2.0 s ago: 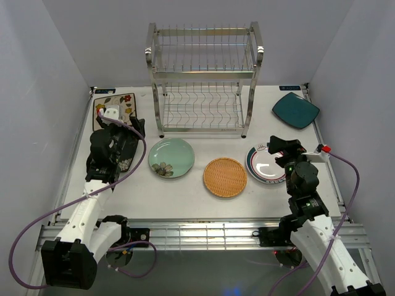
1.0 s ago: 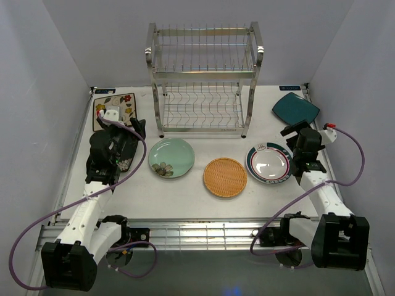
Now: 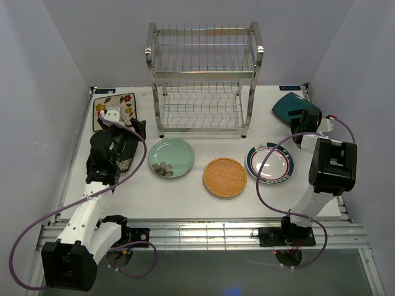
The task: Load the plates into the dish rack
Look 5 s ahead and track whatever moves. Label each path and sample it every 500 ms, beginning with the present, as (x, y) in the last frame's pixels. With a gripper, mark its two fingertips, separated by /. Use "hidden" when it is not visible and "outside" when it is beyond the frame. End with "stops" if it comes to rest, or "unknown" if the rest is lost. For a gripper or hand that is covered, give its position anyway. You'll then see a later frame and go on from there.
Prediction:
dark teal square plate: (296, 110) (296, 110) (296, 110) (296, 110) (295, 108) (295, 107) (294, 108) (290, 110) (285, 112) (288, 115) (290, 118)
robot's right gripper: (292, 113)/(295, 129) (293, 118)/(296, 134) (295, 115)/(297, 131) (297, 111)/(297, 127) (296, 119)/(296, 125) (297, 121)/(297, 122) (297, 122)/(297, 122) (293, 121)/(293, 122) (291, 126)/(291, 127) (292, 132)/(292, 133) (297, 133)/(297, 133)

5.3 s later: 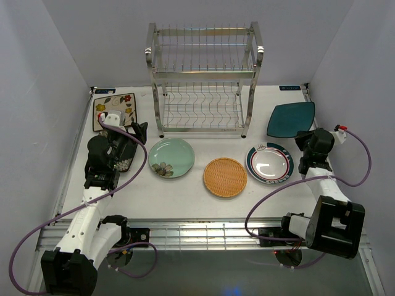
dark teal square plate: (291, 120) (296, 116) (301, 109) (309, 92) (307, 73) (290, 56) (272, 38) (262, 24) (255, 23) (249, 23) (249, 27)
robot's right gripper: (300, 132)/(301, 132) (304, 133)/(304, 133) (312, 122)/(312, 122) (320, 108)/(321, 109) (326, 90)/(327, 90) (322, 63)/(323, 64) (291, 48)/(291, 48) (279, 33)/(280, 33) (266, 25)/(267, 26) (260, 30)/(261, 31) (259, 30)/(260, 31)

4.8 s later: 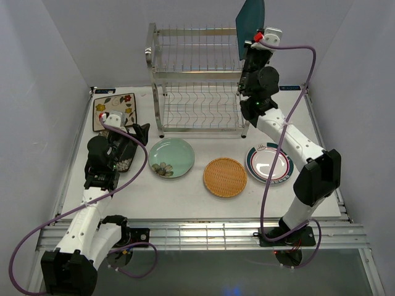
dark teal square plate: (250, 26) (247, 29) (246, 30) (246, 26) (244, 25) (244, 26) (249, 36) stops
robot's right gripper: (262, 28)/(263, 29) (256, 33)/(257, 33) (256, 33)/(256, 33) (256, 26)/(257, 26) (251, 24)/(251, 24) (251, 24)/(252, 24) (251, 21)/(258, 21) (251, 19)/(264, 19) (257, 18)/(281, 21) (270, 63)/(291, 68) (258, 117)/(276, 123)

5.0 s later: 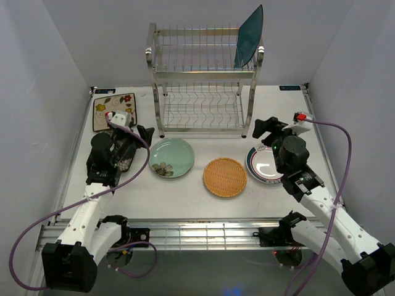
orange woven wicker plate: (225, 177) (225, 177) (225, 177) (225, 177) (225, 177) (225, 177) (225, 177) (225, 177) (224, 179) (222, 183) (210, 171)
robot's left gripper: (133, 122)/(153, 128) (134, 122)/(153, 128) (142, 124)/(160, 133) (172, 139)/(183, 153) (184, 150)/(194, 162) (198, 143)/(207, 154) (206, 156)/(215, 166) (209, 159)/(217, 168) (212, 165)/(214, 167) (214, 167)/(214, 167) (203, 154)/(203, 154)
robot's right gripper: (257, 119)/(275, 125) (246, 138)/(259, 145) (248, 144)/(258, 154) (240, 149)/(254, 158) (234, 151)/(249, 151) (240, 161)/(242, 161) (246, 170)/(246, 170) (245, 170)/(245, 170) (245, 168)/(245, 168) (246, 168)/(246, 168) (235, 158)/(241, 157)

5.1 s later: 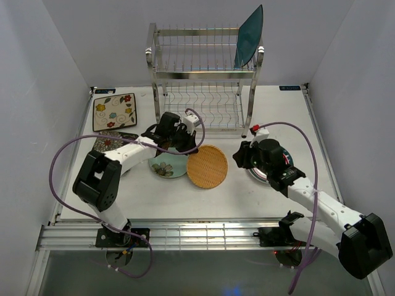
orange woven wicker plate: (207, 166) (204, 163) (203, 163) (203, 164) (203, 167) (202, 169) (201, 169) (200, 170) (200, 171) (200, 171) (202, 166)
robot's left gripper: (197, 151)/(197, 151) (194, 147)/(194, 147) (193, 147)/(193, 147) (195, 150)/(195, 150) (195, 155)/(195, 155) (193, 150)/(197, 162) (194, 150)/(198, 166) (195, 154)/(198, 164) (195, 156)/(197, 163) stops
robot's right gripper: (233, 156)/(240, 154) (217, 160)/(230, 151) (217, 161)/(229, 149) (215, 166)/(226, 152) (218, 163)/(219, 160) (216, 166)/(217, 165) stops

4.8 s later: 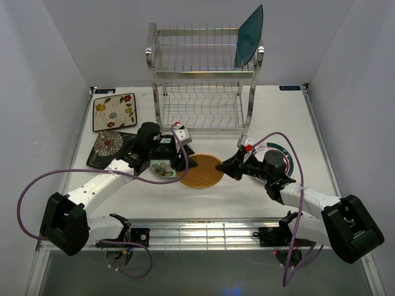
orange woven wicker plate: (201, 171) (205, 159) (210, 155) (216, 152) (211, 153) (211, 155) (212, 156) (212, 157) (212, 158) (210, 155) (207, 154)
robot's left gripper: (195, 154)/(198, 164) (187, 138)/(195, 151) (190, 147)/(198, 167) (196, 156)/(202, 178) (197, 157)/(203, 177) (198, 161)/(201, 175) (199, 165)/(200, 172) (200, 168)/(200, 172) (200, 170)/(200, 172) (198, 167)/(198, 168) (197, 165)/(197, 167)
robot's right gripper: (215, 166)/(216, 165) (218, 158)/(219, 157) (229, 153)/(229, 153) (231, 157)/(232, 158) (224, 160)/(224, 160) (224, 161)/(224, 161) (225, 162)/(226, 162) (225, 162)/(225, 162) (224, 163)/(225, 163) (220, 156)/(224, 161) (221, 148)/(227, 158)

